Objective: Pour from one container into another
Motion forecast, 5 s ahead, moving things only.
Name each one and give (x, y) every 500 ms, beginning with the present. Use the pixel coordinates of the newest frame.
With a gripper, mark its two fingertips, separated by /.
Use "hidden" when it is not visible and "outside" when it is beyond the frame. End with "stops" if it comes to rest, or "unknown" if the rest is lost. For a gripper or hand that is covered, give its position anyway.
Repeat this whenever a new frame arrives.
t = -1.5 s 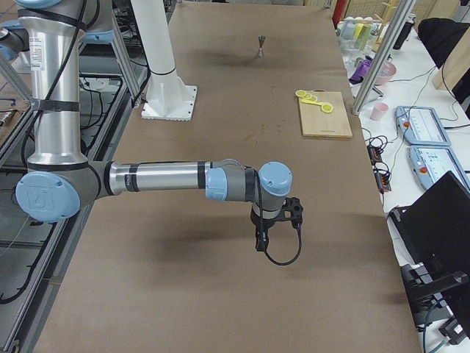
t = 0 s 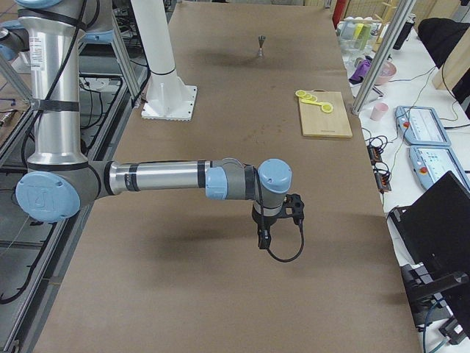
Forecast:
robot's left gripper: outside outside outside outside outside outside outside outside outside outside (283, 3)/(282, 9)
robot's right gripper: (259, 220)/(262, 245) (260, 219)/(263, 244) (262, 223)/(266, 248) (262, 223)/(267, 247) (260, 222)/(270, 245) (259, 217)/(272, 238) (257, 210)/(271, 229) (258, 197)/(270, 217) (255, 176)/(266, 195) (256, 169)/(266, 187) (255, 166)/(265, 182)

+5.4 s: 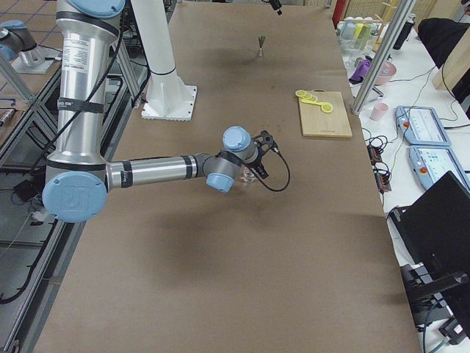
robot's left gripper: (282, 9)/(282, 15) (281, 7)/(281, 14) (283, 6)/(282, 14) (282, 6)/(282, 13) (276, 12)/(277, 18) (270, 16)/(270, 22) (261, 21)/(261, 28) (258, 23)/(258, 29) (258, 26)/(258, 33) (259, 30)/(259, 37) (260, 32)/(260, 39)
robot's right gripper: (255, 161)/(264, 174) (249, 159)/(261, 174) (249, 163)/(261, 178) (246, 164)/(258, 178) (245, 167)/(256, 181) (245, 168)/(256, 182) (245, 169)/(256, 183) (245, 170)/(255, 183) (246, 172)/(255, 183) stops

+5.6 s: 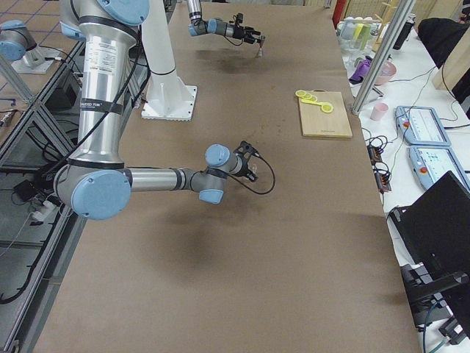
small clear glass cup: (251, 171) (258, 147) (265, 124) (269, 114) (267, 112) stops
robot's left gripper: (261, 35)/(262, 42) (262, 37)/(262, 44) (262, 39)/(262, 46) (262, 40)/(263, 47) (264, 40)/(265, 48) (265, 41)/(266, 49) (266, 43)/(267, 48) stops
robot's right gripper: (248, 172)/(256, 178) (253, 157)/(261, 162) (262, 124)/(270, 128) (266, 115)/(275, 118) (266, 115)/(275, 118) (264, 113)/(273, 116) stops

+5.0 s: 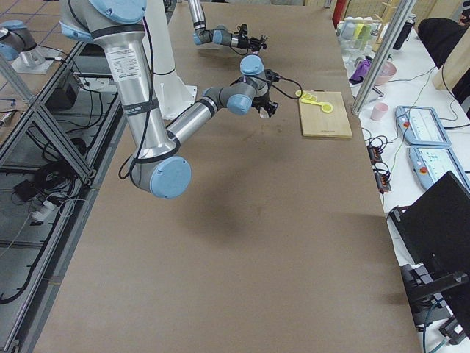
robot's left gripper: (267, 47)/(267, 48) (267, 46)/(267, 48) (267, 47)/(268, 49) (267, 53)/(267, 55) (268, 64)/(267, 66) (274, 72)/(272, 74) (278, 84)/(276, 87) (278, 97)/(275, 98) (277, 102)/(274, 103) (277, 104)/(273, 105) (268, 105)/(264, 106)

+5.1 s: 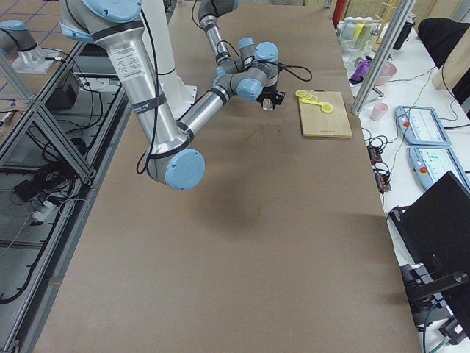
small clear glass cup: (267, 104) (266, 101) (265, 98) (261, 99) (257, 101) (255, 100) (253, 100) stops
robot's right gripper: (264, 106)/(274, 108) (266, 102)/(276, 104) (261, 100)/(270, 103) (256, 101)/(266, 104) (251, 103)/(261, 106) (248, 103)/(257, 106) (247, 103)/(256, 105) stops

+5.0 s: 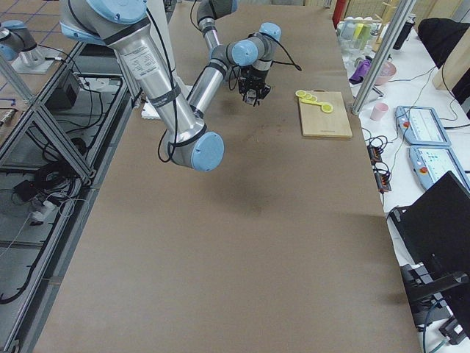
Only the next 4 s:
small clear glass cup: (250, 97) (251, 98) (252, 97) (253, 96) (254, 95) (254, 96) (255, 98) (257, 104) (259, 109)
robot's right gripper: (244, 101)/(254, 104) (245, 102)/(255, 105) (247, 101)/(257, 104) (247, 100)/(257, 103) (247, 100)/(257, 103) (247, 100)/(257, 103) (249, 102)/(259, 105) (252, 104)/(263, 106) (254, 111)/(265, 113)

